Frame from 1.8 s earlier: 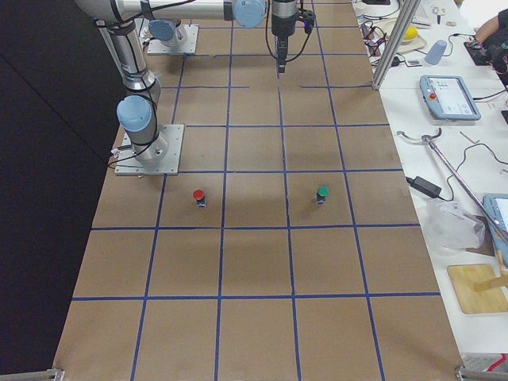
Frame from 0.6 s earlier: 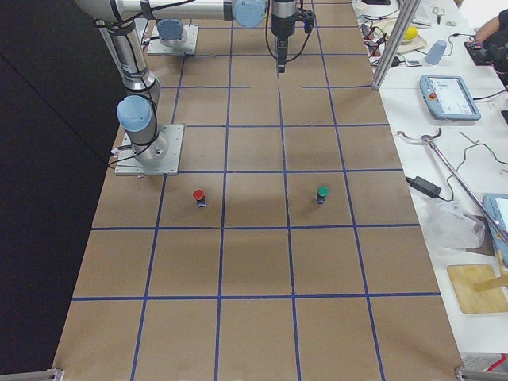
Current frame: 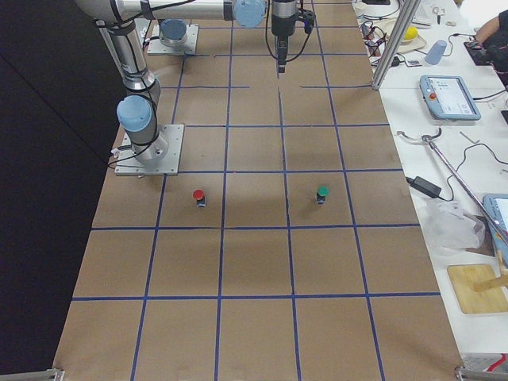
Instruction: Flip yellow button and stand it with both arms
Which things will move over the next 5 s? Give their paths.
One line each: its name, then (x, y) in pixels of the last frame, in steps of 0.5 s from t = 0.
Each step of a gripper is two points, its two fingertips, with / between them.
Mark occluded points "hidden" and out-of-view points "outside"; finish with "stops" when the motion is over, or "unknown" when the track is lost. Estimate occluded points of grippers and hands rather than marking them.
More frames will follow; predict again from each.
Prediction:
robot's left gripper: outside outside outside outside outside outside/(258, 0) outside outside/(259, 0) outside/(258, 4) (266, 3)/(257, 9) (265, 6)/(256, 11)

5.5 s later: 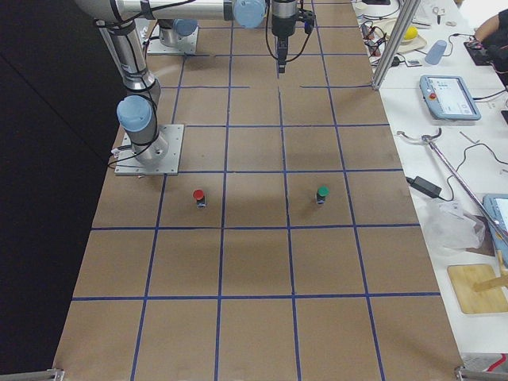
robot's left gripper: (265, 7)/(259, 11) (268, 5)/(264, 7) (275, 7)/(271, 9) (270, 17)/(266, 16) (267, 14)/(264, 10) (268, 8)/outside (266, 3)/outside (268, 1)/outside stops
robot's right gripper: (282, 59)/(281, 73) (282, 59)/(281, 73) (282, 59)/(281, 73) (282, 59)/(282, 73) (283, 60)/(282, 74) (285, 57)/(283, 73) (295, 54)/(285, 73) (295, 37)/(277, 54) (297, 13)/(273, 21) outside/(263, 3) outside

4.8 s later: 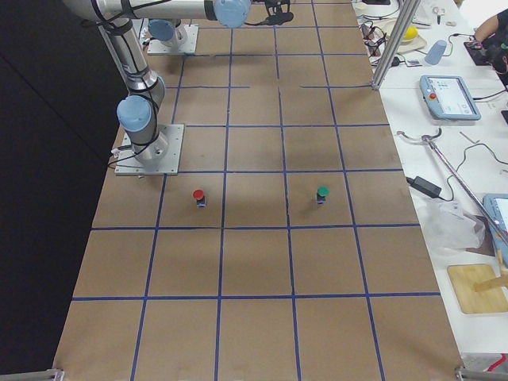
yellow push button: hidden hidden hidden hidden hidden hidden (253, 80) (261, 107) (265, 139) (263, 173) hidden
robot's left gripper: outside outside outside (268, 3)/outside (267, 11)/outside (270, 16)/(268, 7) (274, 18)/(271, 19) (276, 9)/(272, 16) outside/(271, 6) outside outside
robot's right gripper: outside/(260, 0) outside outside/(265, 0) outside (280, 12)/(273, 19) (265, 44)/(263, 53) (254, 75)/(259, 82) (259, 102)/(268, 106) (262, 132)/(272, 134) (259, 168)/(269, 169) (249, 186)/(259, 187)

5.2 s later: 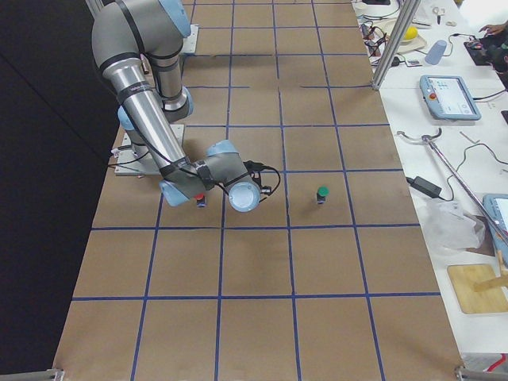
robot's right gripper: (248, 187)/(257, 187) (244, 188)/(256, 190) (235, 189)/(258, 195) (245, 165)/(269, 174) (254, 111)/(275, 123) (261, 71)/(276, 87) (262, 50)/(269, 68) (266, 32)/(269, 48) (275, 26)/(277, 42) stops

